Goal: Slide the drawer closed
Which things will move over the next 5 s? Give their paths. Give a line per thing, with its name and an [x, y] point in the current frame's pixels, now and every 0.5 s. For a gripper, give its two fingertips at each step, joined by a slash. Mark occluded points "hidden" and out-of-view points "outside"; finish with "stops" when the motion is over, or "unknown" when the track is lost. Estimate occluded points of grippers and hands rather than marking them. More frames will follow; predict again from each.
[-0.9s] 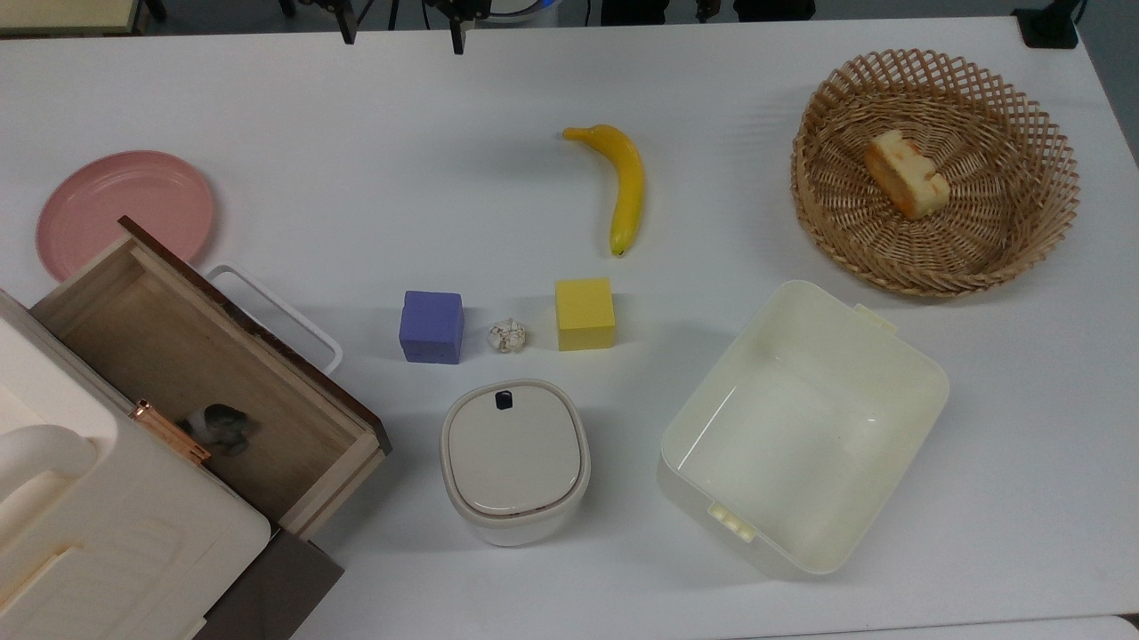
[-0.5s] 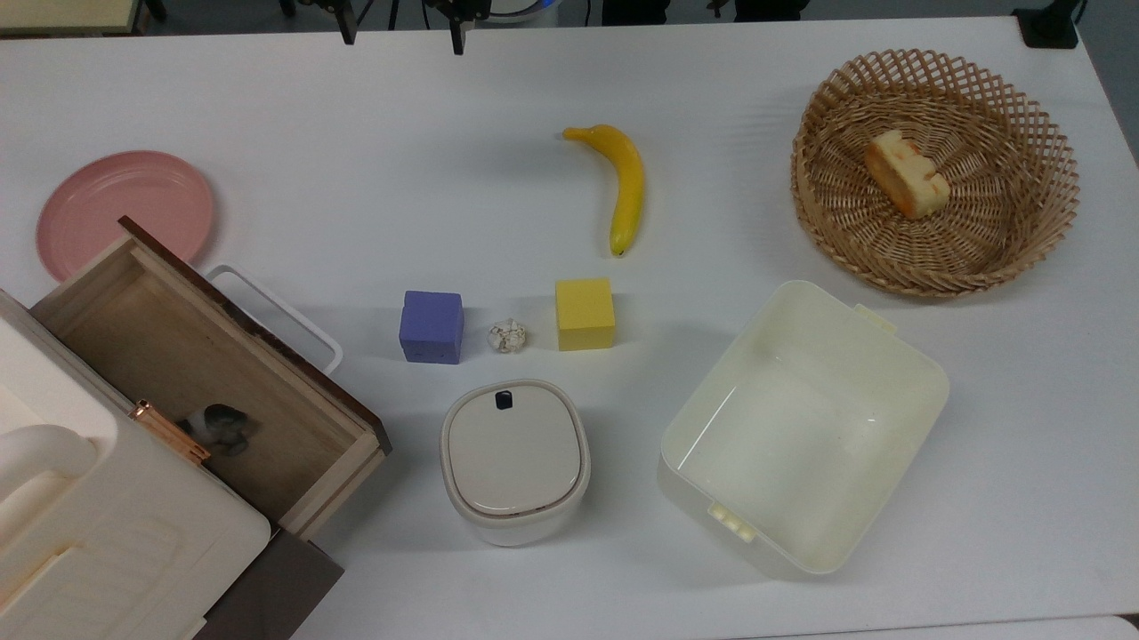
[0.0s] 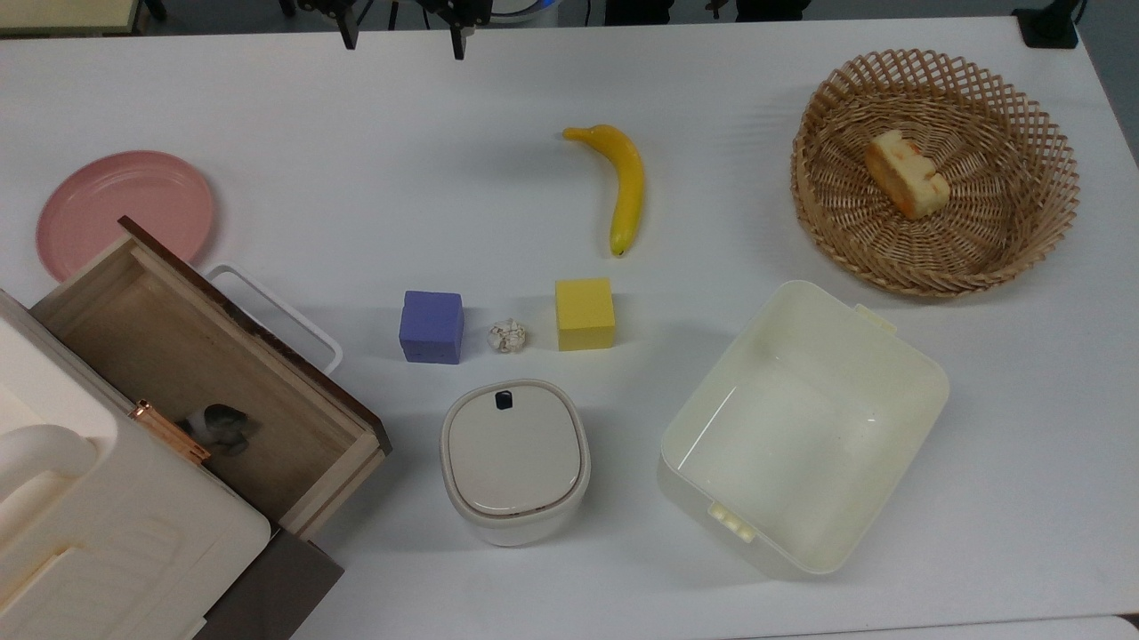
wooden drawer with white handle: [196, 382] [196, 382] [196, 382] [196, 382] [196, 382] [196, 382] [196, 382] [196, 382] [192, 385] [173, 400] [139, 430]
gripper: [358, 44]/[457, 53] [359, 47]/[457, 56] [360, 59]/[453, 68] [408, 80]/[418, 81] [420, 92]/[421, 92] [423, 139]/[424, 139] [408, 211]/[409, 212] [363, 276]/[363, 276] [325, 321]/[326, 322] [275, 342]/[276, 342] [239, 369]/[240, 369]

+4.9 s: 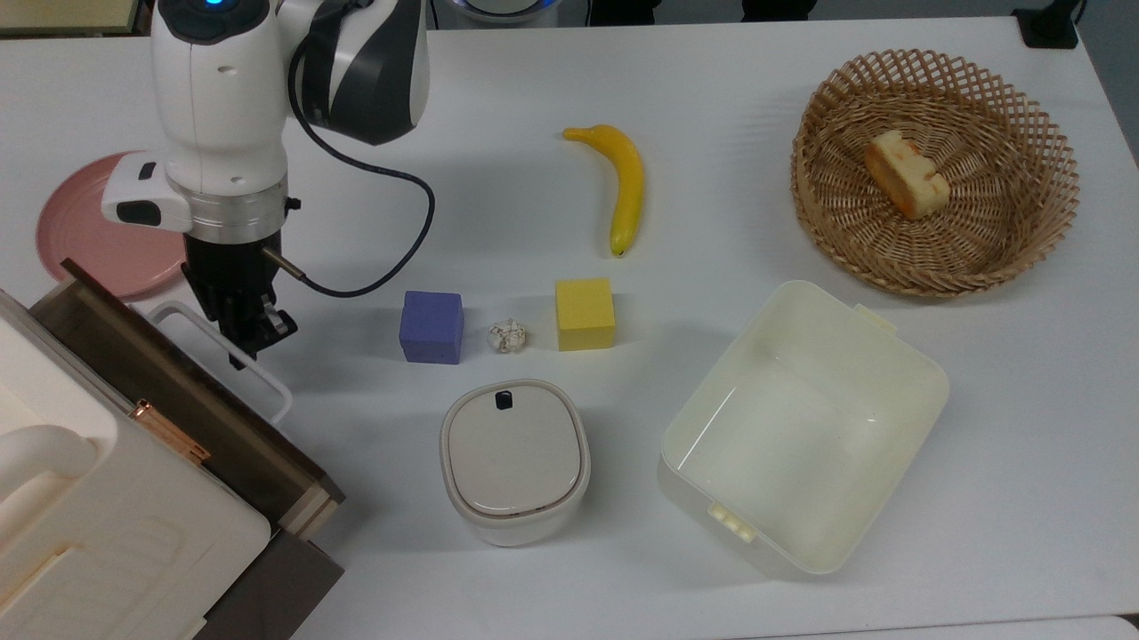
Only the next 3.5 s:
wooden drawer with white handle: [144, 425] [104, 461] [96, 468] stops
gripper: [243, 363]/[244, 364] [201, 406]/[202, 406] [193, 412]/[194, 412] [198, 405]/[198, 405] [325, 316]/[326, 316] [431, 234]/[432, 234] [426, 145]/[452, 149] [391, 92]/[489, 104]

